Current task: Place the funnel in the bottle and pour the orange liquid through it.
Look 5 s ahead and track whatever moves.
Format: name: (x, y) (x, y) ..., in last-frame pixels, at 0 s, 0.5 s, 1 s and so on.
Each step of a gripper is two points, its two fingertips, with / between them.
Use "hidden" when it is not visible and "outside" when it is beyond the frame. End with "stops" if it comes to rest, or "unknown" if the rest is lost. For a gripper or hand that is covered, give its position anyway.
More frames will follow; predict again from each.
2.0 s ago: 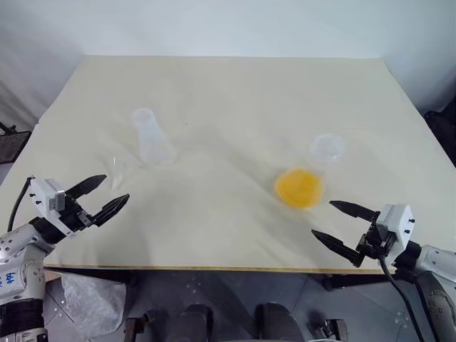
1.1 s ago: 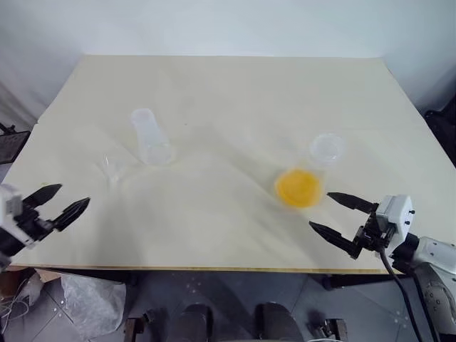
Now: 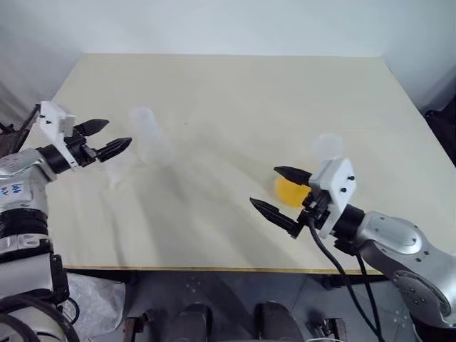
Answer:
translucent plastic conical bottle: (152, 140) (152, 140) (152, 140) (152, 133) (184, 143) (228, 175) (232, 189) (232, 193) stops
left gripper: (110, 121)/(133, 138) (129, 117)/(149, 133) (140, 115)/(156, 127) (145, 110)/(158, 121) (181, 120)/(189, 140) (232, 152)/(237, 172) (239, 166)/(243, 188) (238, 169)/(242, 201) (182, 163)/(194, 194) (102, 164)/(125, 189) (52, 179)/(84, 196)
right gripper: (274, 168)/(249, 197) (269, 165)/(243, 194) (271, 160)/(244, 188) (272, 160)/(247, 190) (283, 169)/(263, 204) (296, 182)/(277, 215) (299, 185)/(279, 218) (299, 182)/(279, 217) (292, 181)/(277, 219) (280, 177)/(274, 222) (277, 171)/(272, 216)

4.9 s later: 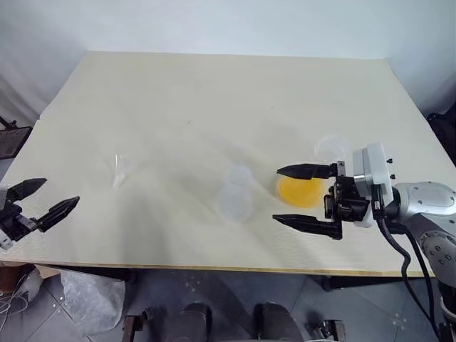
clear funnel: (113, 170) (113, 170) (113, 170) (113, 170) (113, 170) (113, 170) (114, 142) (165, 96) (216, 109) (237, 135) (241, 145)
left gripper: (47, 180)/(80, 197) (81, 178)/(111, 190) (104, 175)/(117, 179) (116, 175)/(125, 177) (119, 174)/(128, 176) (118, 175)/(122, 177) (120, 151)/(122, 153) (174, 113)/(177, 116) (226, 127)/(229, 132) (245, 153)/(246, 160) (245, 161)/(246, 167)
right gripper: (276, 171)/(272, 216) (278, 170)/(273, 215) (280, 172)/(277, 217) (279, 165)/(276, 211) (279, 165)/(276, 210) (279, 165)/(276, 210) (280, 163)/(276, 207) (284, 157)/(277, 200) (291, 158)/(278, 201) (290, 163)/(274, 204) (288, 166)/(272, 208)

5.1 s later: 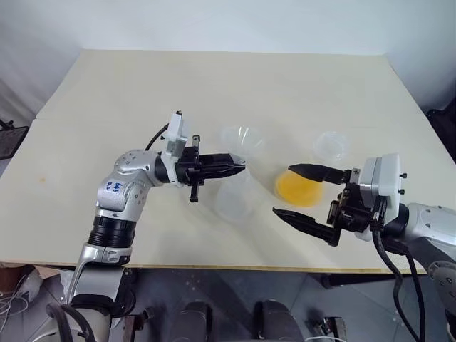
clear funnel: (241, 146) (243, 150) (238, 166) (237, 170) stops
left gripper: (244, 162)/(246, 167) (245, 165)/(246, 170) (245, 154)/(246, 184) (226, 156)/(228, 191) (196, 162)/(197, 198) (179, 163)/(180, 200) (184, 152)/(185, 191) (188, 142)/(190, 181) (190, 138)/(192, 179) (191, 142)/(193, 183) (190, 142)/(193, 183)
right gripper: (288, 167)/(272, 208) (288, 168)/(272, 210) (292, 166)/(276, 207) (308, 169)/(289, 208) (331, 175)/(309, 210) (357, 181)/(331, 212) (351, 172)/(324, 199) (345, 164)/(317, 185) (340, 150)/(310, 168) (330, 138)/(301, 156) (329, 135)/(300, 151)

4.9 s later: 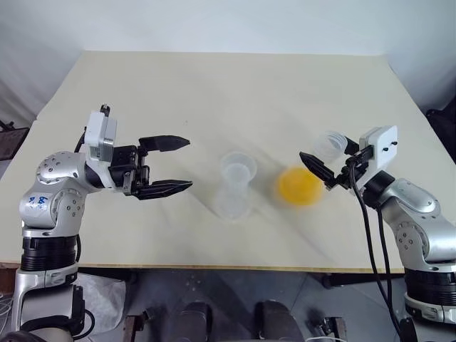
clear juice carafe: (310, 172) (311, 170) (303, 158) (295, 145) (286, 139) (278, 132) (276, 126) (277, 113) (273, 110) (270, 110) (270, 108)
left gripper: (190, 142)/(193, 183) (190, 142)/(193, 182) (193, 146)/(195, 186) (195, 149)/(197, 189) (202, 151)/(204, 190) (205, 150)/(207, 189) (206, 148)/(208, 187) (206, 149)/(209, 187) (205, 148)/(208, 187) (200, 149)/(203, 187) (200, 148)/(203, 186)
right gripper: (328, 135)/(299, 152) (329, 134)/(301, 150) (313, 123)/(287, 143) (296, 113)/(273, 136) (277, 109)/(258, 138) (261, 106)/(250, 139) (248, 113)/(251, 146) (239, 111)/(246, 144) (232, 116)/(240, 145) (228, 120)/(236, 147) (227, 121)/(236, 148)

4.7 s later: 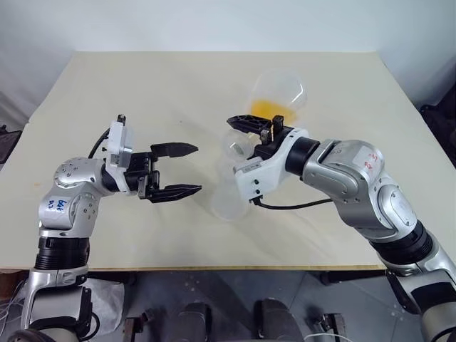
clear juice carafe: (269, 109) (270, 108) (270, 106) (272, 104) (274, 102) (274, 101) (275, 102) (276, 102) (275, 102) (274, 101) (272, 98)

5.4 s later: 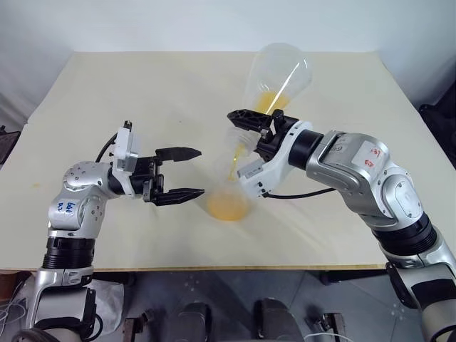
clear juice carafe: (271, 93) (271, 94) (271, 95) (271, 95) (271, 94) (270, 93) (269, 93) (270, 90) (273, 93) (277, 101) (294, 117)
right gripper: (227, 115)/(239, 140) (227, 115)/(239, 140) (227, 117)/(239, 142) (227, 117)/(239, 142) (226, 117)/(239, 142) (226, 118)/(238, 142) (225, 118)/(238, 143) (225, 118)/(238, 142) (229, 114)/(240, 140) (237, 106)/(245, 137) (273, 90)/(258, 123)

